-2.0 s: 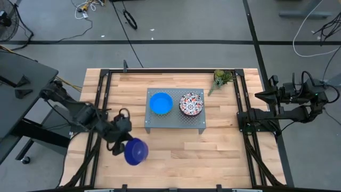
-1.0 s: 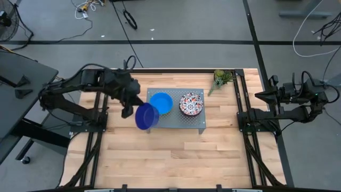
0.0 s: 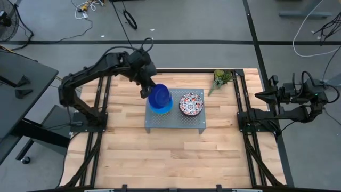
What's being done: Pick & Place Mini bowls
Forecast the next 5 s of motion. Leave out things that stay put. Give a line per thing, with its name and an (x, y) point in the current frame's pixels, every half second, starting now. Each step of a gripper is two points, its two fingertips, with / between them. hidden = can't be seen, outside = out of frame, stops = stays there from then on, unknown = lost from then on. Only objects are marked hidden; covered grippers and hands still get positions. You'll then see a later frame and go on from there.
robot's left gripper: (155, 86)/(155, 86) (156, 86)/(156, 86) (158, 89)/(158, 89) (150, 90)/(150, 90) (152, 91)/(152, 91) (153, 92)/(153, 92) (153, 94)/(153, 94) (153, 94)/(153, 94) (154, 94)/(155, 95) stops

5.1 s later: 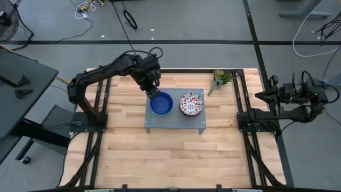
robot's left gripper: (154, 94)/(156, 96) (153, 91)/(154, 93) (159, 82)/(159, 83) (163, 83)/(163, 83) (160, 88)/(160, 88) (160, 91)/(160, 91) (158, 90)/(158, 90) (159, 92)/(159, 92) (157, 94)/(157, 94) (156, 95)/(156, 95) (155, 96)/(155, 96)

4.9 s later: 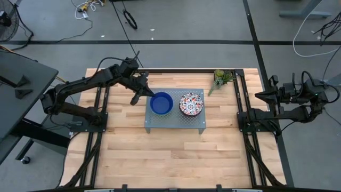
robot's left gripper: (155, 96)/(155, 96) (154, 96)/(154, 96) (154, 96)/(154, 96) (154, 102)/(154, 102) (154, 99)/(154, 99) (147, 95)/(147, 95) (133, 96)/(133, 96) (124, 96)/(124, 96) (127, 101)/(127, 101) (129, 109)/(129, 109) (132, 114)/(132, 114)

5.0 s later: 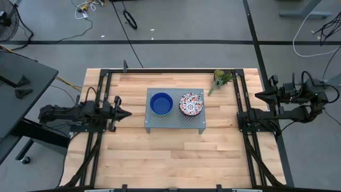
robot's right gripper: (254, 96)/(254, 95) (254, 96)/(254, 95) (254, 96)/(254, 95) (254, 96)/(254, 95) (254, 96)/(254, 95) (250, 96)/(250, 96) (234, 98)/(234, 98) (224, 101)/(224, 101) (220, 103)/(220, 103) (214, 107)/(214, 107) (213, 108)/(213, 108)

